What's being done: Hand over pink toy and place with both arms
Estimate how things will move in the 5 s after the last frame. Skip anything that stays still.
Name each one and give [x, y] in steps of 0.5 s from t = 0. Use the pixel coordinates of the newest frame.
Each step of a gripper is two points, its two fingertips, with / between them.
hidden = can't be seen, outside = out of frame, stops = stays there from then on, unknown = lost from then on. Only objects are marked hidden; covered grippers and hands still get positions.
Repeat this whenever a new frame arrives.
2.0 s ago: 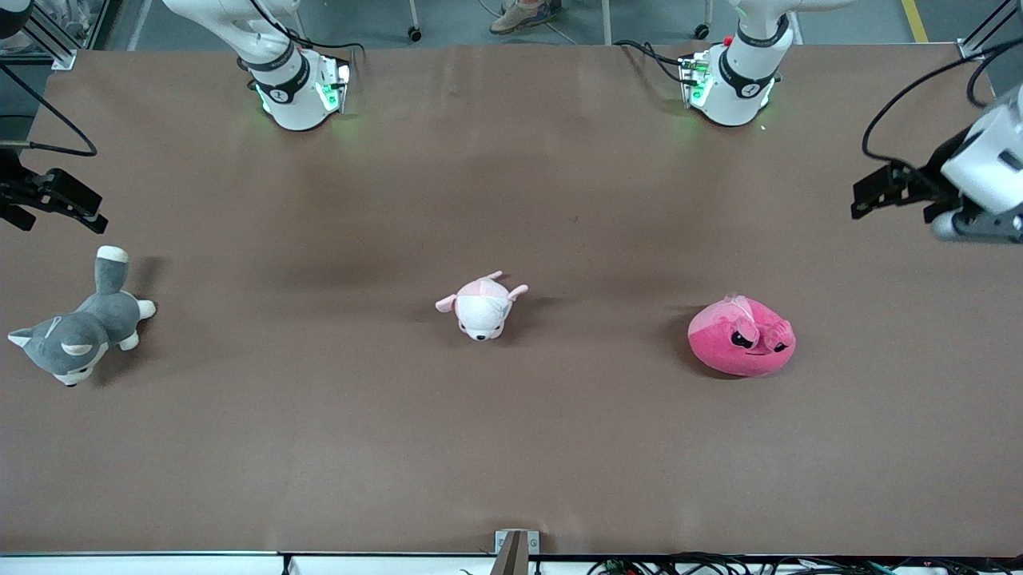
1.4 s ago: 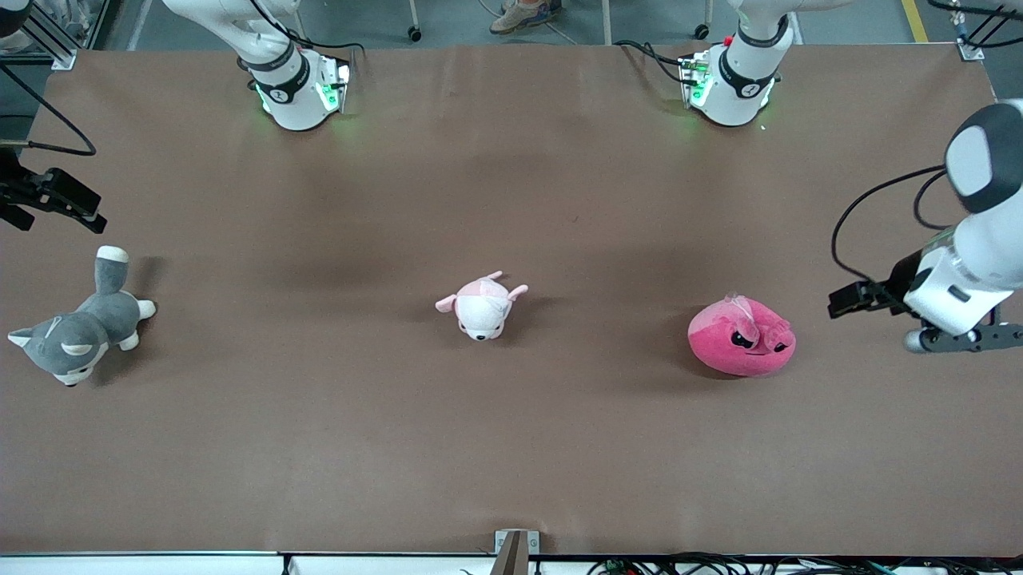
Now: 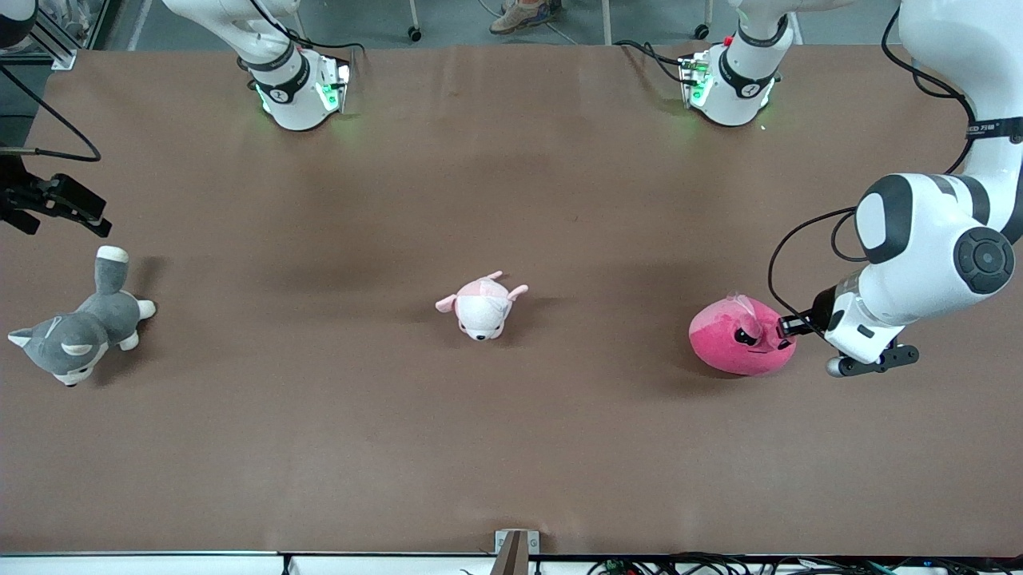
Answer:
round bright pink plush toy: [742, 335] [724, 339] [705, 341] [634, 309] [574, 278] [527, 249] [499, 232] [492, 228] [493, 228] [498, 228] [504, 228]
robot's left gripper: [782, 328]/[796, 325] [778, 329]/[781, 328] [737, 319]/[741, 319] [664, 291]/[668, 291] [567, 238]/[572, 238] [525, 209]/[529, 208] [501, 200]/[505, 199] stops
robot's right gripper: [39, 229]/[105, 232] [39, 229]/[106, 232] [44, 227]/[110, 229] [114, 219]/[164, 213] [268, 230]/[298, 215] [331, 231]/[352, 217] [393, 214]/[419, 199] [421, 216]/[448, 202] [432, 209]/[459, 196] [441, 214]/[469, 202] [456, 212]/[461, 209]

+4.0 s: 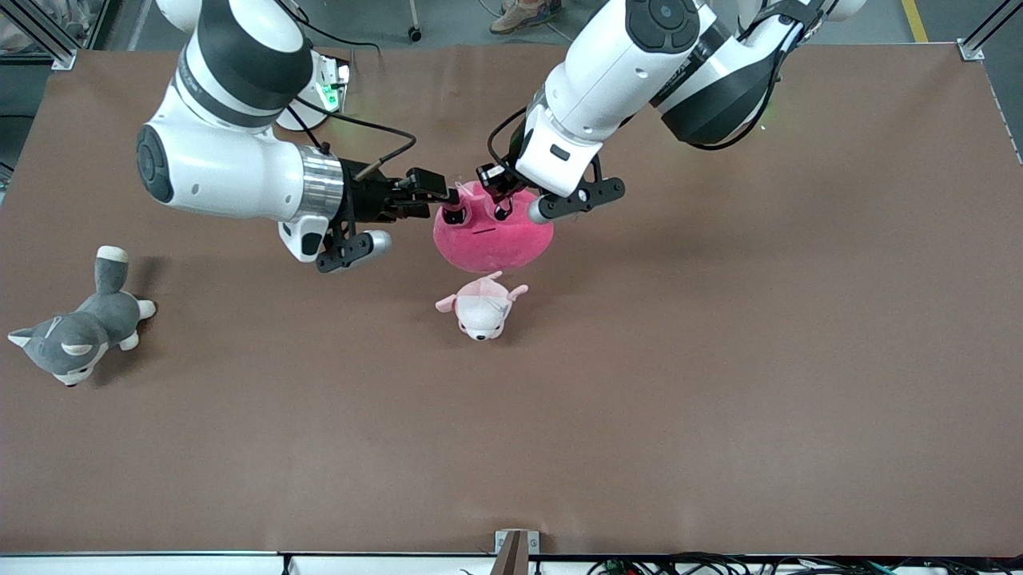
round bright pink plush toy: [492, 228] [498, 228] [504, 228] [478, 221] [440, 212] [245, 293] [245, 329] [249, 333] [270, 323] stops
robot's left gripper: [495, 196]/[499, 195] [495, 196]/[499, 195] [496, 196]/[499, 195] [491, 199]/[506, 195] [504, 222]/[554, 206] [619, 265]/[671, 248] [712, 308]/[770, 291] [805, 298]/[869, 283] [865, 252]/[935, 247] [860, 203]/[928, 198] [843, 196]/[910, 192]
robot's right gripper: [430, 210]/[458, 197] [441, 214]/[468, 201] [455, 212]/[462, 209] [456, 209]/[460, 208] [398, 188]/[402, 186] [224, 258]/[227, 256] [206, 306]/[208, 304] [211, 316]/[213, 315] [227, 311]/[228, 310] [235, 312]/[236, 310] [235, 313]/[240, 310]

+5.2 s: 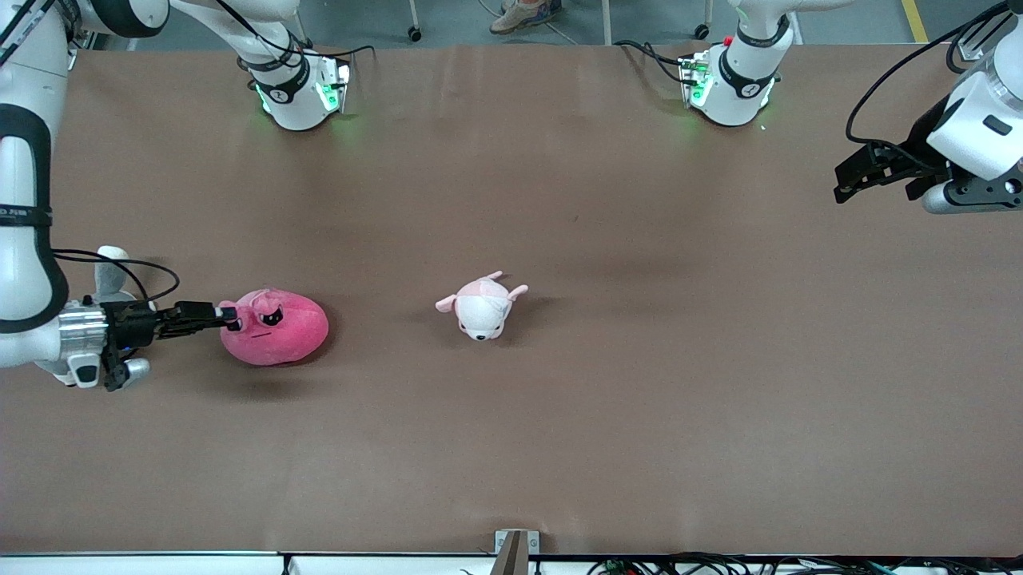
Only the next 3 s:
robot's right gripper: [225, 320]/[234, 313] [144, 317]/[176, 307] [69, 280]/[120, 275] [40, 255]/[104, 263] [16, 271]/[82, 281] outside/[54, 272] [6, 248]/[73, 253]

